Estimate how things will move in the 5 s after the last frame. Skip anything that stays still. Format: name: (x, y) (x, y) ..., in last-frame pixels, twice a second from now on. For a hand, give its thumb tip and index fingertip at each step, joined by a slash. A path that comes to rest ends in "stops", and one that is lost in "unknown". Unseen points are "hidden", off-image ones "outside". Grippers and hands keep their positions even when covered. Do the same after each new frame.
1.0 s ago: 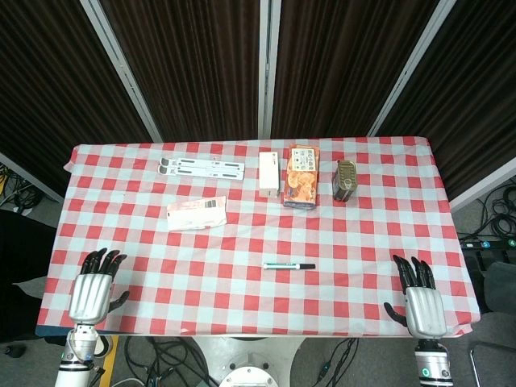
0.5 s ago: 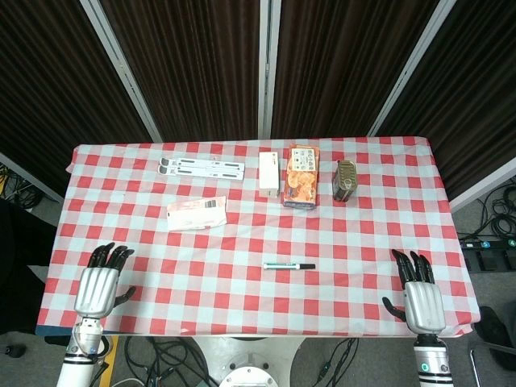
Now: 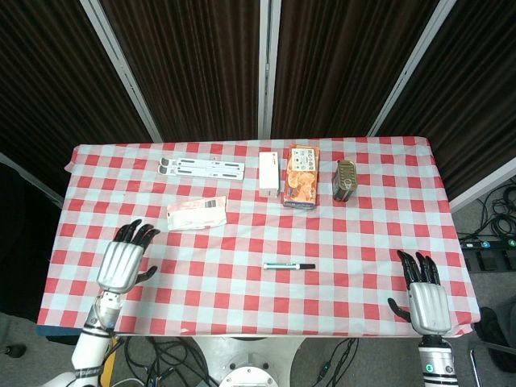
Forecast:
white and green marker: (285, 266) (285, 266) (285, 266) (285, 266) (285, 266) (284, 266) (284, 265) (284, 258) (282, 248) stops
black marker cap: (307, 266) (307, 266) (307, 266) (307, 266) (307, 266) (307, 266) (307, 262) (307, 252) (306, 244) stops
left robot hand: (156, 267)/(160, 231) (218, 247)/(228, 213) (261, 257)/(269, 234) (281, 269)/(288, 250) (283, 271)/(288, 256) (277, 272)/(281, 261) (277, 271)/(280, 260) (278, 265)/(281, 254) (275, 255)/(279, 242) stops
right robot hand: (389, 299)/(398, 251) (387, 298)/(396, 250) (392, 294)/(401, 247) (397, 292)/(408, 244) (398, 292)/(409, 245) (397, 293)/(408, 246) (396, 292)/(407, 245) (387, 287)/(395, 243) (348, 266)/(344, 238) (317, 254)/(310, 236) (306, 251)/(302, 239)

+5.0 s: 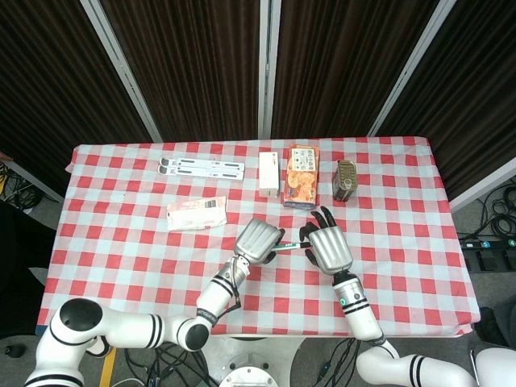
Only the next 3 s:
white and green marker: (284, 247) (285, 248) (284, 247) (271, 245) (252, 250) (244, 252) (244, 252)
black marker cap: (308, 244) (310, 246) (309, 245) (321, 246) (332, 250) (322, 254) (316, 259)
left robot hand: (276, 253)/(280, 240) (277, 254)/(281, 241) (275, 253)/(279, 240) (262, 252)/(265, 239) (241, 255)/(246, 239) (220, 253)/(225, 232) (165, 246)/(164, 212)
right robot hand: (306, 251)/(302, 239) (305, 248)/(302, 243) (304, 248)/(302, 243) (315, 249)/(314, 242) (325, 255)/(321, 244) (329, 255)/(331, 238) (369, 284)/(371, 249)

